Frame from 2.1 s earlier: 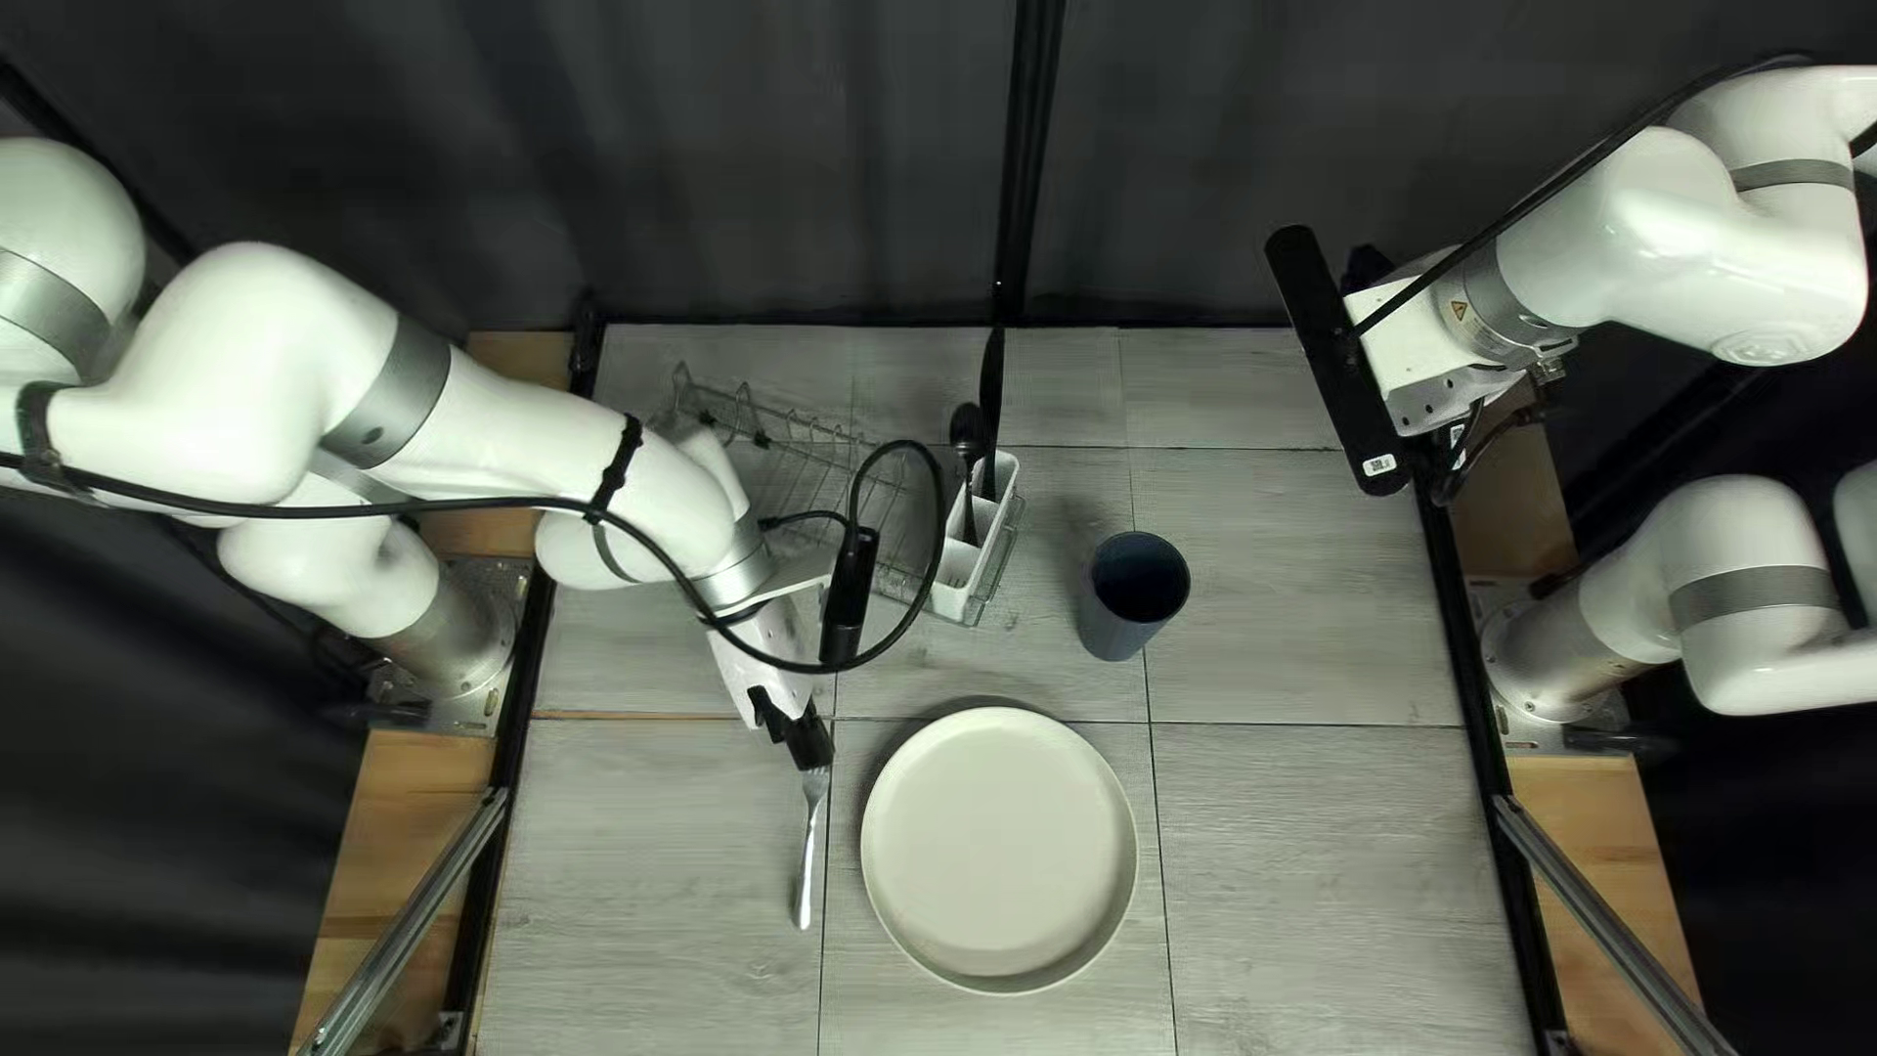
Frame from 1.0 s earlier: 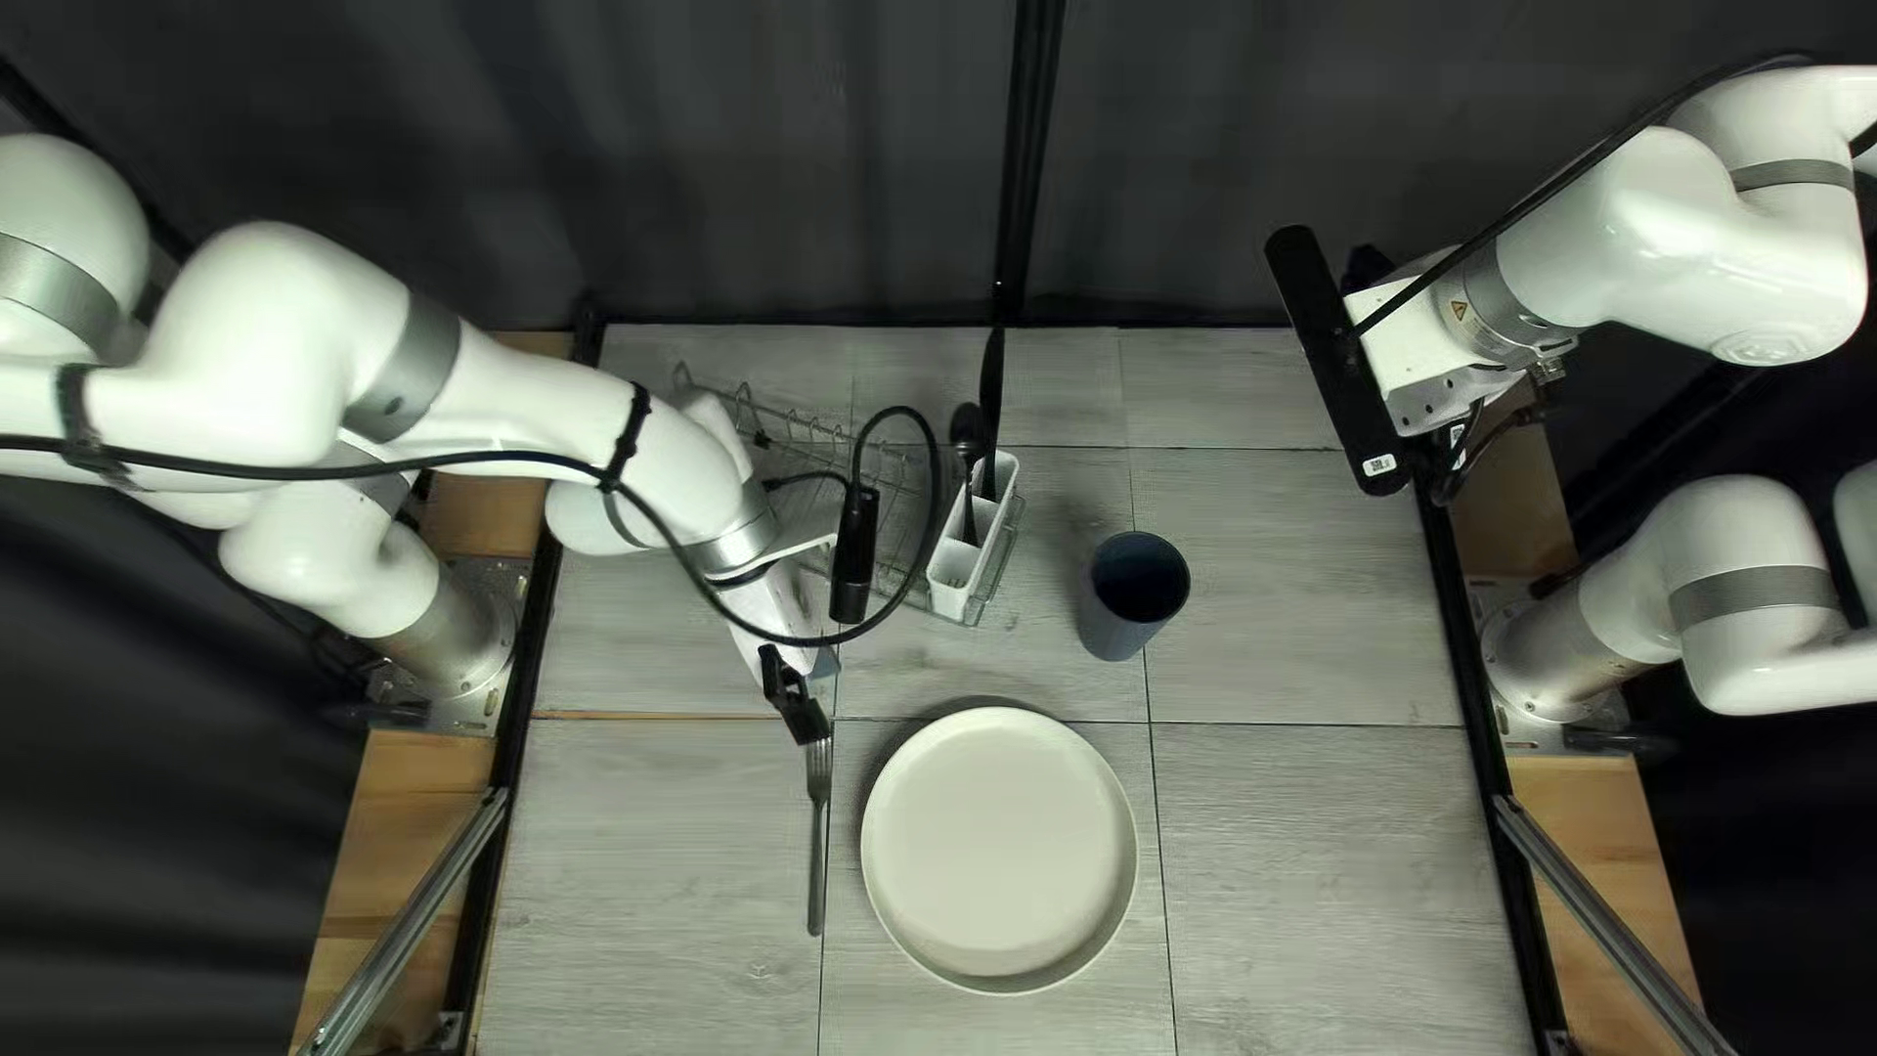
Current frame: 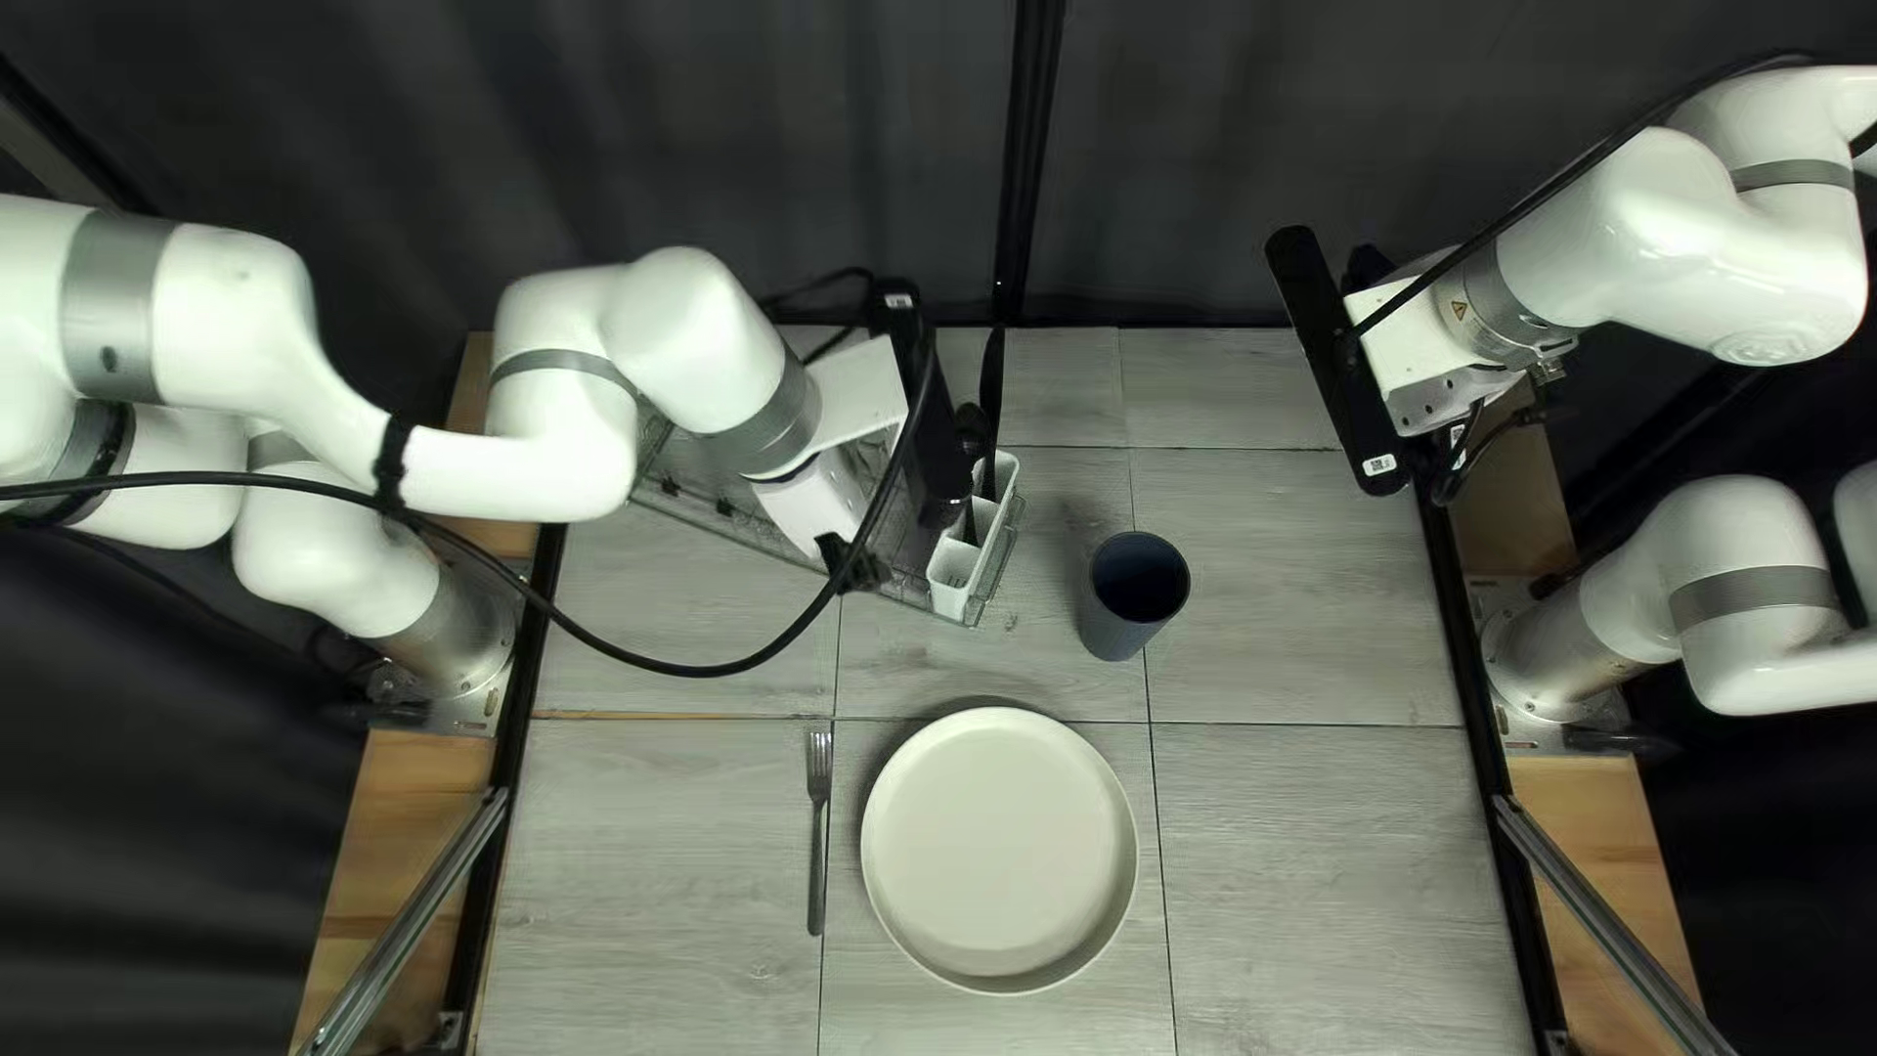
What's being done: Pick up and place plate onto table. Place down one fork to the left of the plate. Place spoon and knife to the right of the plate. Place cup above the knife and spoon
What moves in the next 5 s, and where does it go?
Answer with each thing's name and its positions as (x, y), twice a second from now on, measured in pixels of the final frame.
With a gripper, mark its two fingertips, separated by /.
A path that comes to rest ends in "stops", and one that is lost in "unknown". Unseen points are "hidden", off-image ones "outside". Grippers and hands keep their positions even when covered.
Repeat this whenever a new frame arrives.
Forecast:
black knife: (991, 428) (991, 428) (991, 428) (991, 428) (991, 428) (991, 428) (991, 428) (997, 416) (1018, 392) (1114, 376) (1263, 499)
robot's left gripper: (847, 475)/(869, 575) (736, 423)/(764, 532) (640, 406)/(659, 515) stops
robot's right gripper: (1374, 444)/(1330, 337) (1374, 444)/(1330, 337) (1374, 444)/(1330, 337) (1341, 422)/(1304, 318) (1177, 357)/(1183, 267) (1044, 388)/(1059, 308) (997, 409)/(1007, 335) (997, 383)/(997, 383) (1032, 338)/(1032, 338) (1146, 306)/(1146, 306) (1305, 487)/(1305, 487)

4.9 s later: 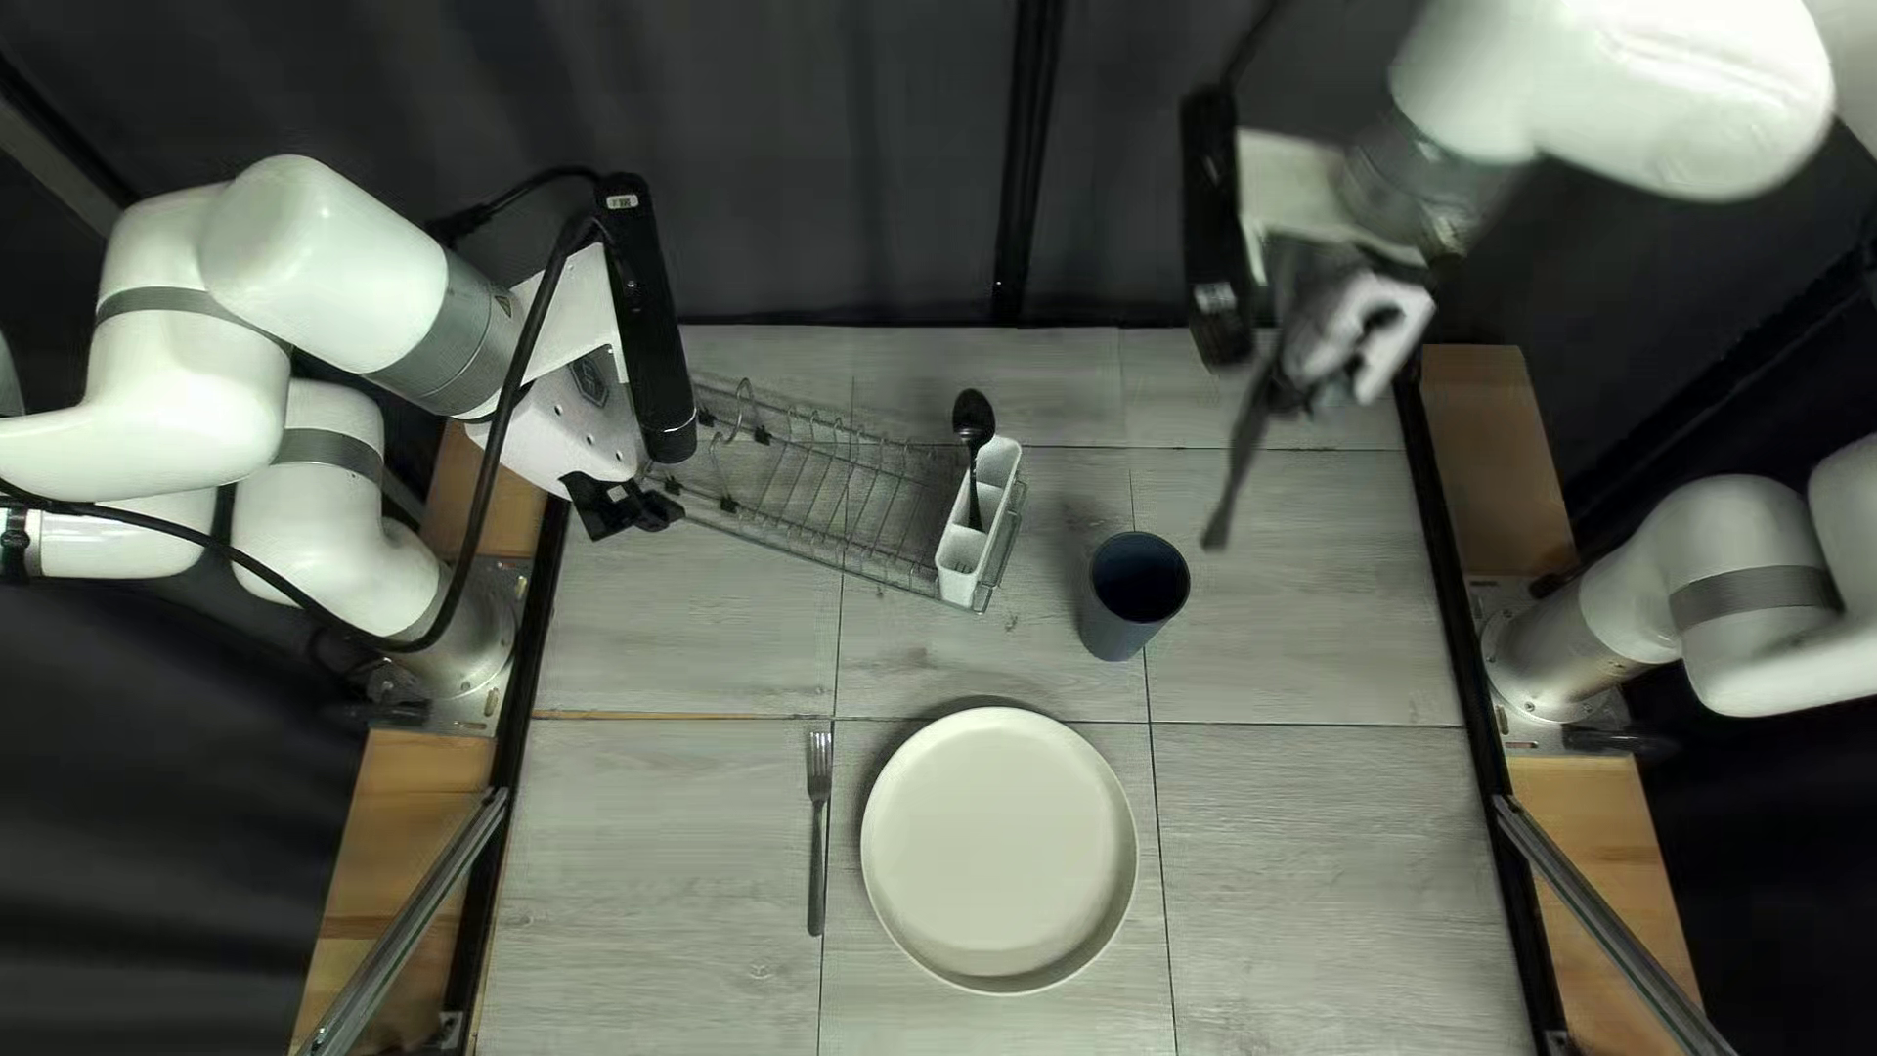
black knife: (1247, 443) (1313, 669) (1299, 751) (1284, 833) (1257, 877) (1230, 879) (1213, 858) (1206, 844) stops
robot's right gripper: (1276, 411)/(1276, 411) (1350, 637)/(1350, 637) (1351, 723)/(1351, 723) (1326, 789)/(1326, 789) (1288, 826)/(1288, 826) (1247, 817)/(1247, 817) (1233, 794)/(1233, 794) (1230, 761)/(1222, 750) (1251, 757)/(1208, 694) (1260, 734)/(1219, 667) (1274, 682)/(1239, 596)

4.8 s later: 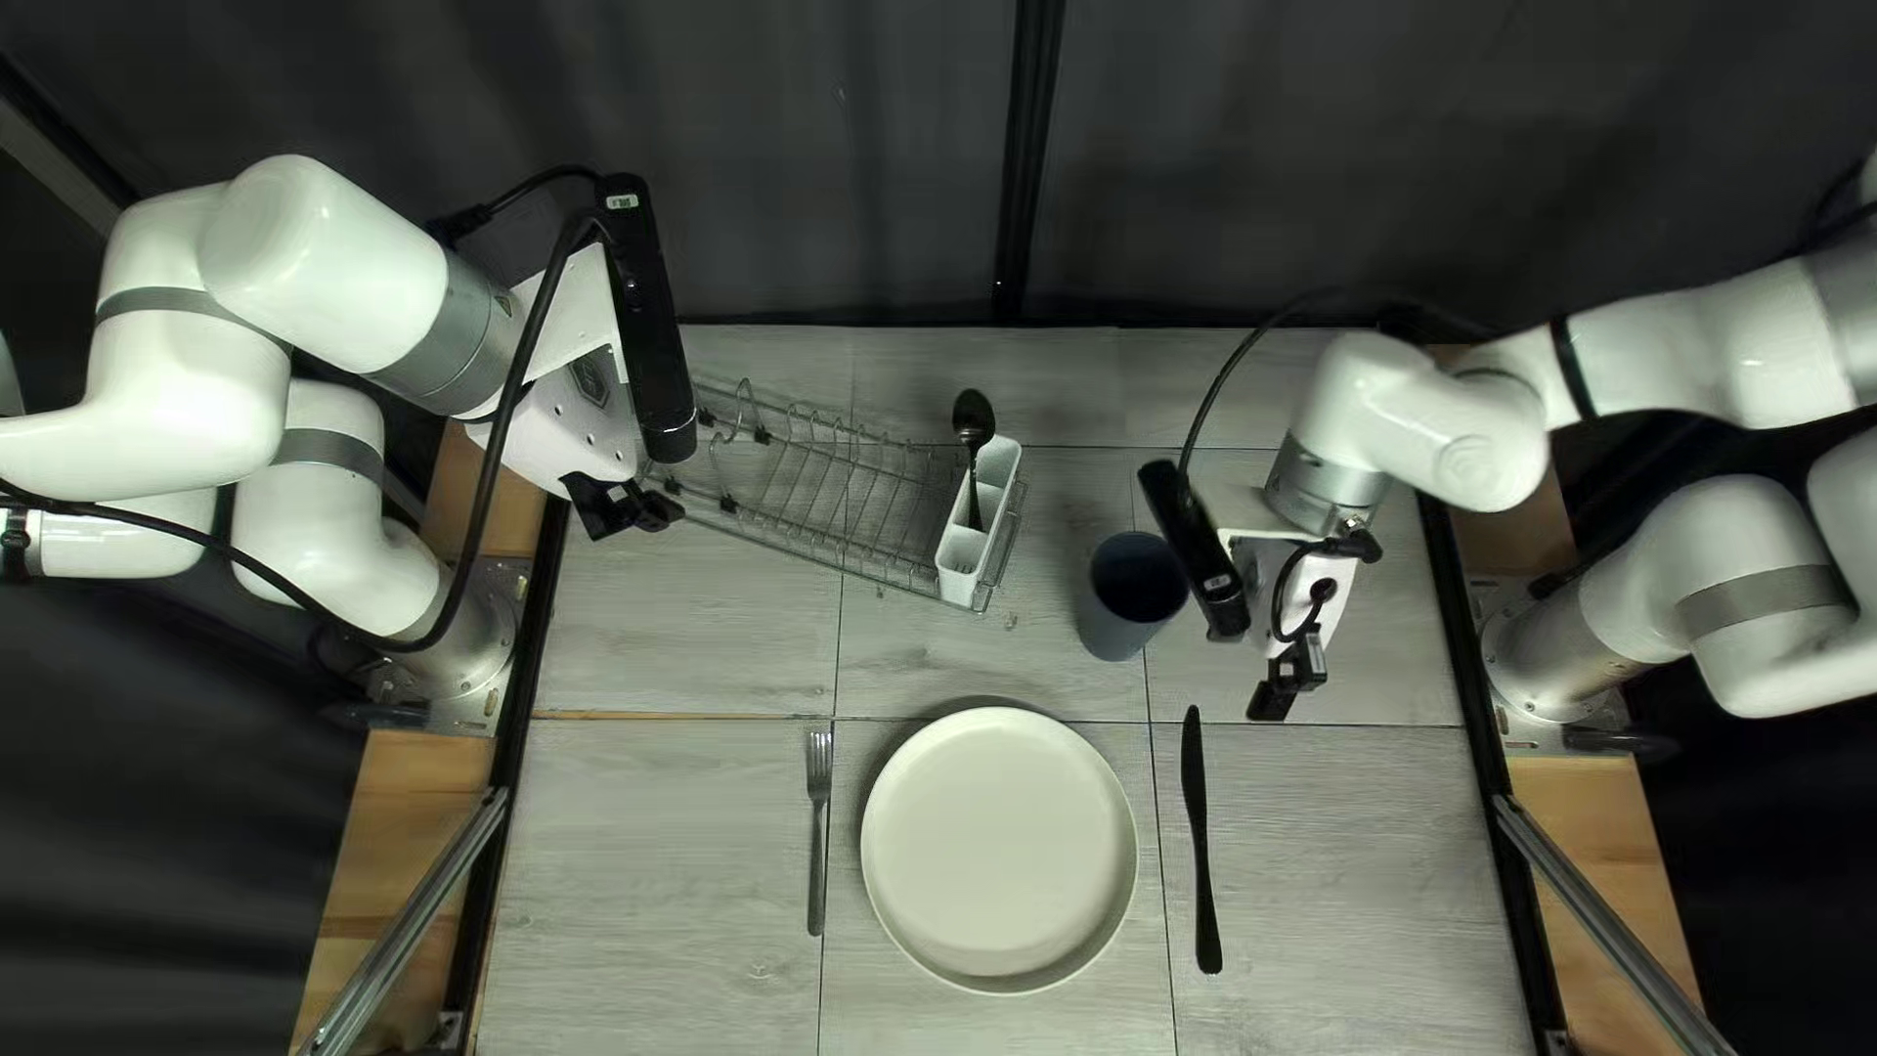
black spoon: (974, 466) (974, 466) (974, 466) (974, 466) (974, 466) (982, 462) (1012, 454) (1131, 467) (1200, 634) (1269, 801) (1304, 901)
robot's right gripper: (1266, 709)/(1226, 636) (1277, 660)/(1246, 564) (1200, 577)/(1183, 489) (1023, 404)/(1032, 337) (970, 434)/(982, 369) (969, 429)/(969, 429) (1009, 381)/(1009, 381) (1173, 397)/(1173, 397) (1224, 545)/(1224, 545) (1287, 712)/(1287, 712) (1310, 852)/(1310, 852)

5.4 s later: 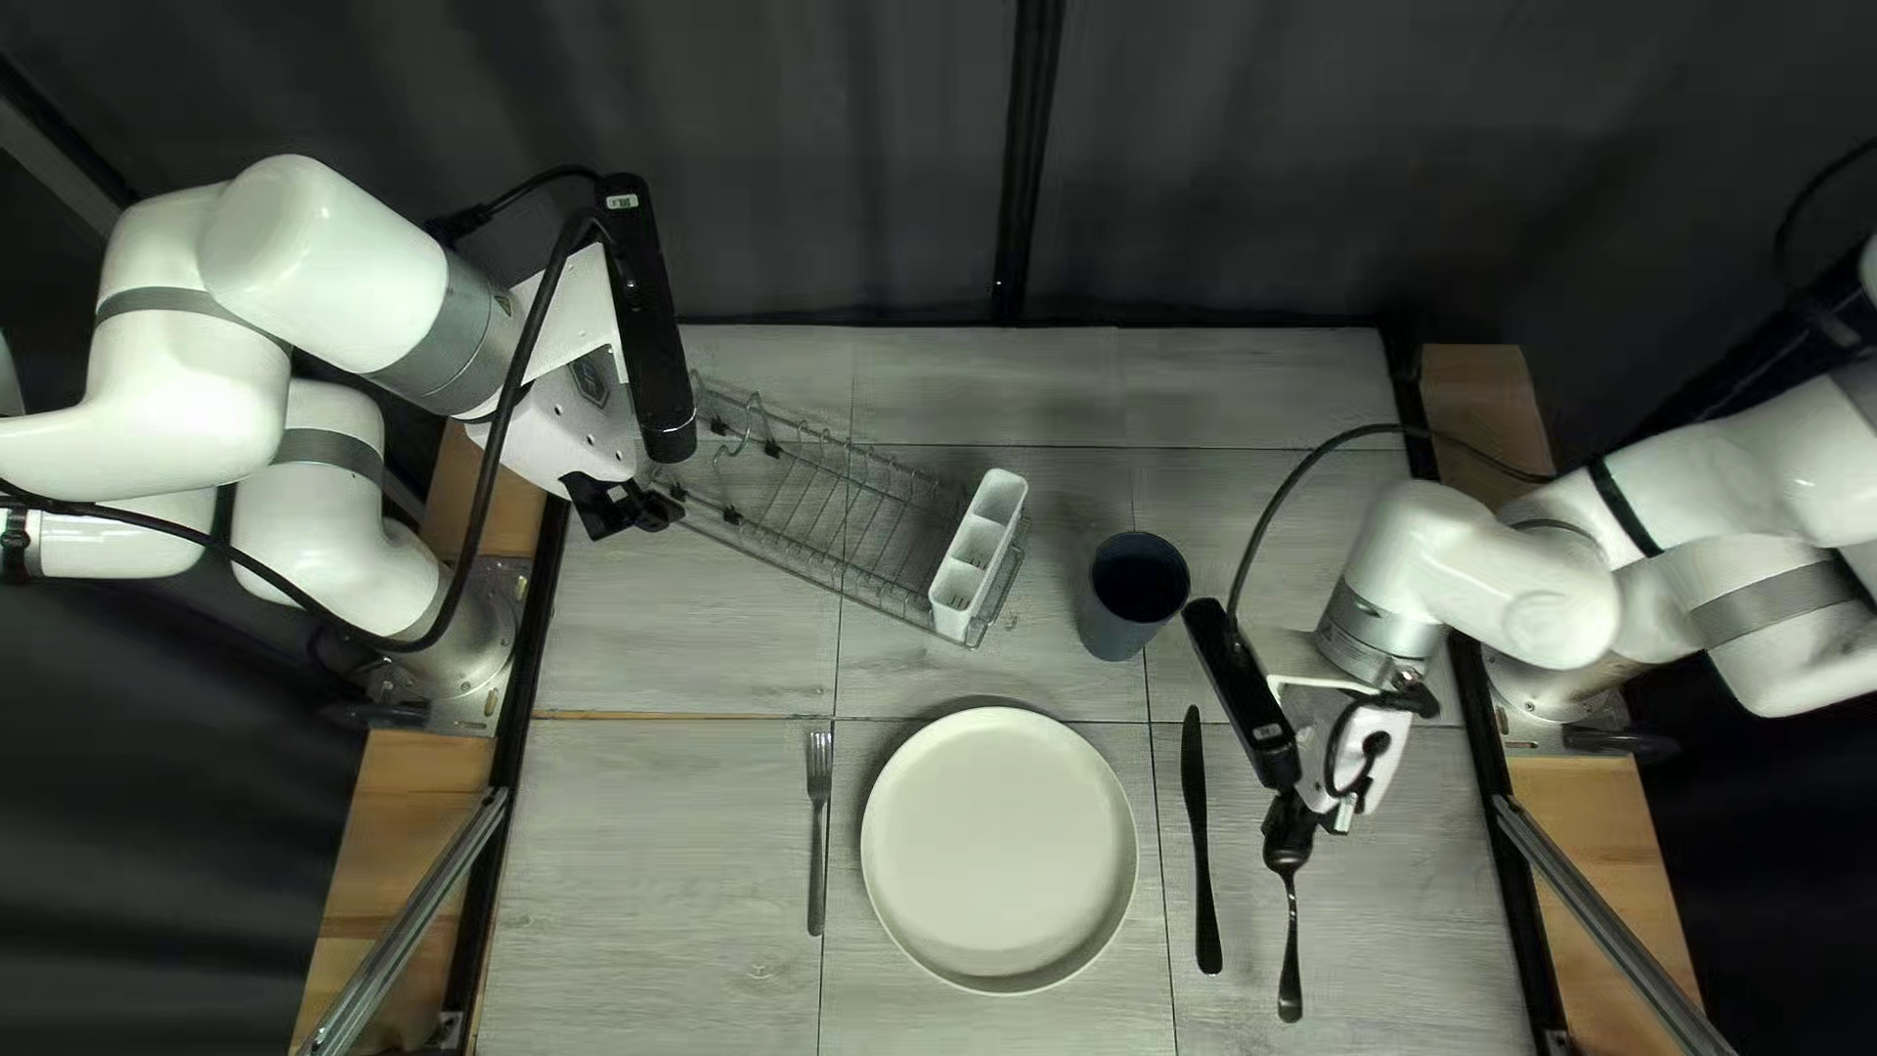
black spoon: (1290, 901) (1266, 861) (1263, 841) stops
dark blue cup: (1129, 595) (1125, 592) (1109, 578) (1109, 578) (1109, 578) (1109, 578) (1109, 578) (1109, 578) (1126, 584) (1147, 597) (1167, 610)
robot's right gripper: (1288, 834)/(1288, 834) (1265, 797)/(1265, 797) (1289, 790)/(1252, 727) (1316, 760)/(1280, 694) (1294, 671)/(1279, 578) (1247, 669)/(1229, 571) (1178, 658)/(1138, 561) (1130, 608)/(1130, 607) (1147, 611)/(1147, 611) (1214, 627)/(1214, 627) (1190, 631)/(1190, 631)

